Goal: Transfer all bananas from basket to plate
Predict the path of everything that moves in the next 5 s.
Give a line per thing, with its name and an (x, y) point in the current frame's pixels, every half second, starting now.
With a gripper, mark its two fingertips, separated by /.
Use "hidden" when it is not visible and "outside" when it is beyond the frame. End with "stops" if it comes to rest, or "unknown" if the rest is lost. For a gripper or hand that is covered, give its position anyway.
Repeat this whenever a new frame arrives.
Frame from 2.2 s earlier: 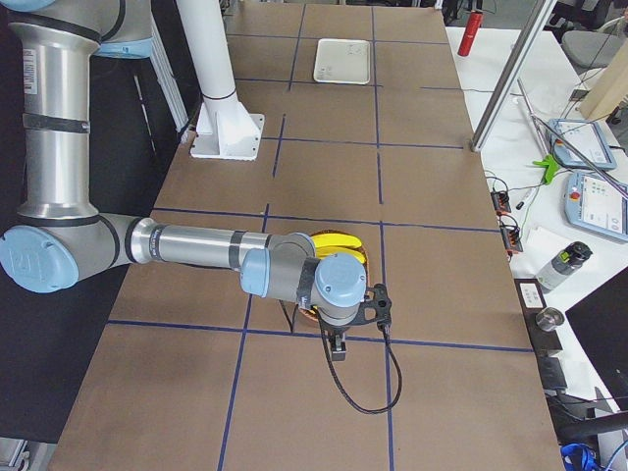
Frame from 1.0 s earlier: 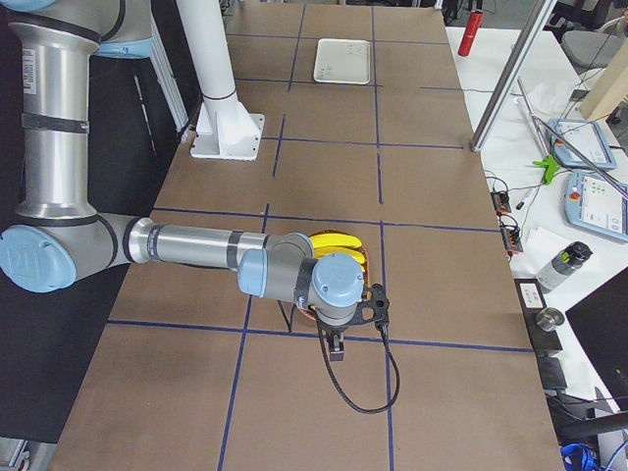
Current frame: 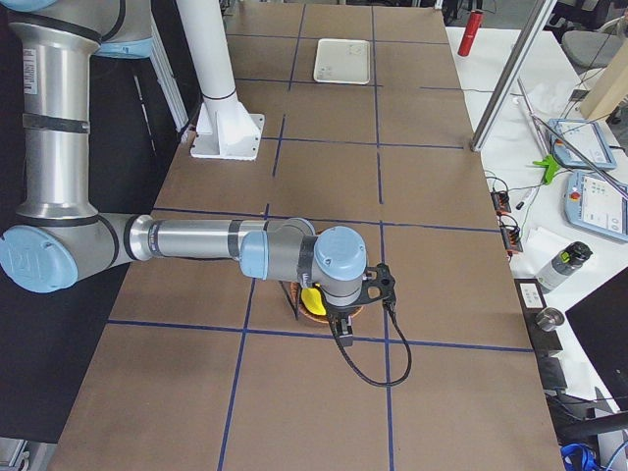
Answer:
yellow banana: hidden hidden hidden (331, 241) (331, 241) (331, 241) (330, 239) (331, 230) (341, 202) (351, 174) (350, 144)
robot's left gripper: outside outside outside outside outside outside outside outside outside outside/(356, 0) (365, 25)/(366, 29)
robot's right gripper: (338, 298)/(345, 335) (342, 272)/(348, 307) (342, 229)/(348, 259) (334, 219)/(338, 246) (326, 218)/(329, 243) (319, 225)/(322, 249) (317, 229)/(320, 249) (318, 232)/(319, 241) (325, 207)/(326, 218) (337, 168)/(338, 178) (338, 129)/(338, 138)

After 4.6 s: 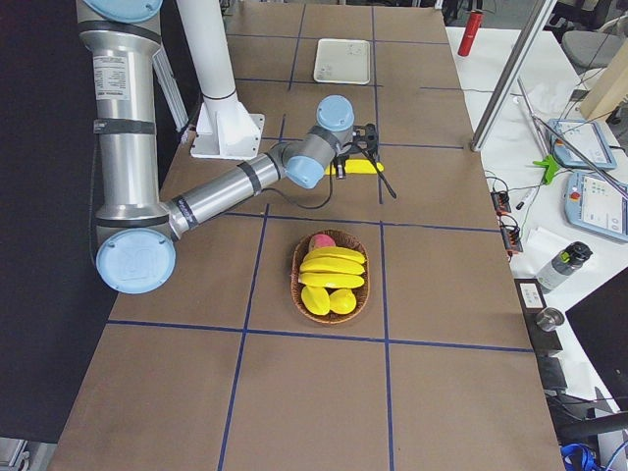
yellow banana: (354, 167) (349, 136) (343, 105) (340, 90) (339, 80) (340, 80) (341, 79) (342, 79) (344, 65) (347, 50) (349, 39)
robot's left gripper: (361, 1)/(360, 7) (366, 36)/(366, 39) (363, 59)/(368, 59) (359, 63)/(368, 61) (343, 78)/(352, 75) (337, 87)/(345, 84) (340, 89)/(343, 88) (347, 87)/(350, 86) (361, 75)/(364, 76) (358, 45)/(359, 48) (352, 42)/(353, 46)
robot's right gripper: (340, 154)/(341, 164) (336, 121)/(336, 131) (325, 98)/(325, 107) (320, 81)/(320, 90) (320, 76)/(320, 85) (319, 76)/(320, 85) (318, 76)/(319, 87) (317, 67)/(318, 92) (313, 69)/(314, 95) (315, 84)/(316, 109) (318, 91)/(318, 115)

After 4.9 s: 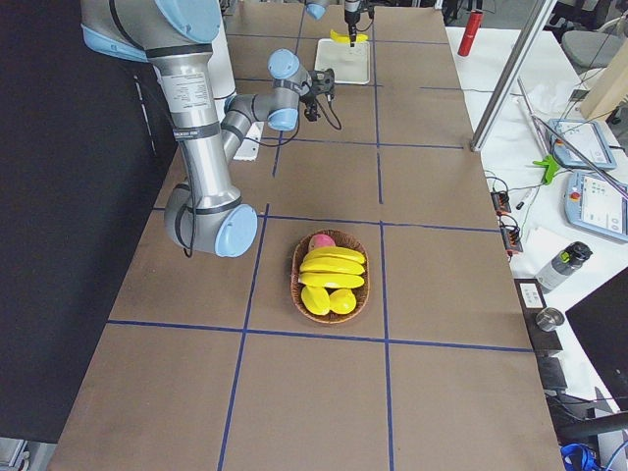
robot's right gripper: (318, 90)/(318, 115) (319, 92)/(318, 116) (319, 92)/(319, 116) (319, 93)/(318, 117) (323, 101)/(322, 126) (332, 134)/(330, 158) (333, 174)/(334, 198) (321, 210)/(324, 235) (315, 240)/(317, 263) (314, 252)/(317, 271) (316, 255)/(319, 274)

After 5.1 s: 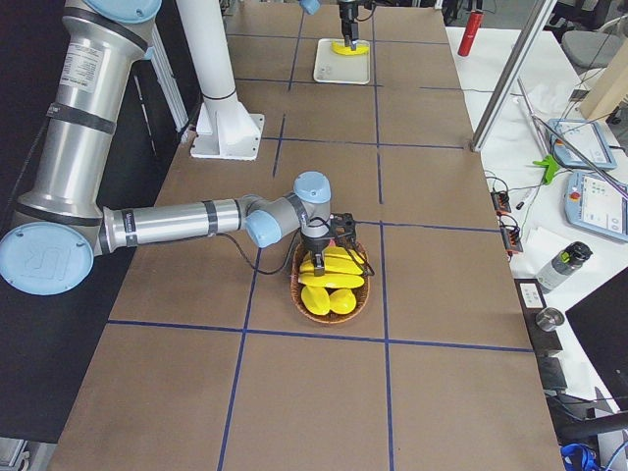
yellow banana: (333, 266) (333, 266) (333, 265) (335, 262) (337, 260) (345, 245) (356, 203) (367, 148) (351, 106) (340, 91) (339, 89)
robot's left gripper: (348, 47)/(354, 50) (348, 46)/(354, 50) (348, 47)/(354, 51) (348, 46)/(354, 50) (348, 46)/(354, 50) (348, 46)/(354, 50) (350, 50)/(356, 53) (349, 57)/(357, 56) (347, 66)/(355, 62) (345, 75)/(353, 71) (344, 85)/(352, 83)
robot's right gripper: (316, 256)/(319, 274) (317, 256)/(319, 274) (316, 257)/(319, 275) (317, 260)/(319, 270) (320, 255)/(322, 264) (329, 238)/(331, 248) (351, 186)/(353, 197) (351, 126)/(351, 136) (331, 99)/(331, 109) (322, 88)/(323, 97) (315, 81)/(316, 90)

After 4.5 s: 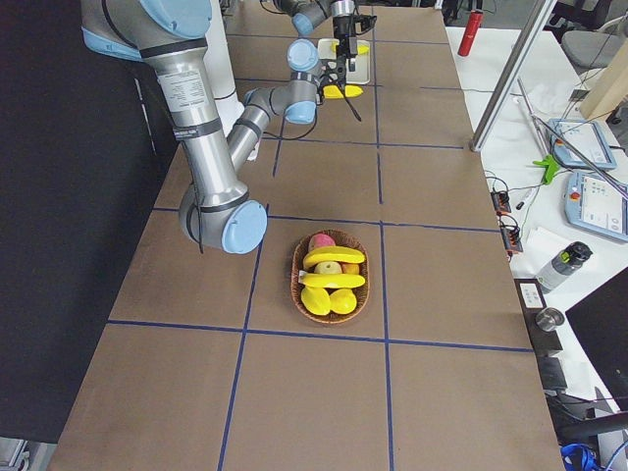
yellow banana: (341, 91) (339, 89) (337, 86) (335, 84) (341, 82) (346, 78) (346, 64) (346, 51) (347, 50) (348, 54) (347, 59)
robot's left gripper: (345, 75)/(353, 71) (344, 85)/(352, 83) (338, 91)/(344, 89) (339, 92)/(341, 91) (345, 90)/(348, 89) (362, 81)/(365, 82) (362, 58)/(364, 61) (351, 49)/(352, 52) (350, 52)/(351, 56) (354, 54)/(356, 59) (359, 43)/(361, 53)
robot's right gripper: (322, 88)/(323, 97) (315, 81)/(316, 90) (314, 80)/(315, 89) (314, 80)/(315, 89) (311, 68)/(314, 93) (311, 67)/(314, 93) (317, 80)/(319, 106) (319, 89)/(321, 114) (320, 90)/(321, 116) (322, 92)/(323, 117) (329, 99)/(328, 124)

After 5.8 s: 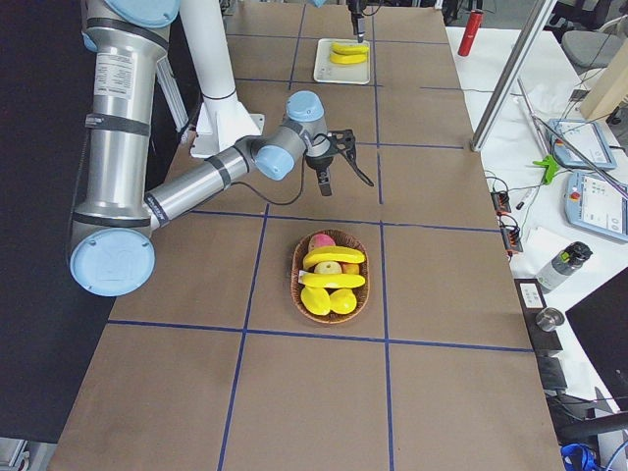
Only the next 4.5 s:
yellow banana: (335, 255) (335, 255) (335, 255) (334, 255) (334, 255) (334, 254) (337, 229) (341, 199) (337, 156) (333, 112)
robot's left gripper: (356, 36)/(361, 43) (351, 48)/(357, 54) (351, 49)/(356, 56) (351, 50)/(356, 56) (351, 49)/(356, 56) (351, 49)/(356, 56) (351, 49)/(356, 56) (351, 50)/(356, 56) (351, 55)/(356, 60) (349, 59)/(356, 57)
robot's right gripper: (324, 172)/(328, 196) (319, 214)/(324, 238) (320, 241)/(326, 264) (319, 242)/(325, 264) (318, 246)/(324, 266) (320, 253)/(323, 263) (322, 239)/(325, 249) (332, 186)/(334, 197) (339, 123)/(339, 133) (318, 99)/(318, 109)

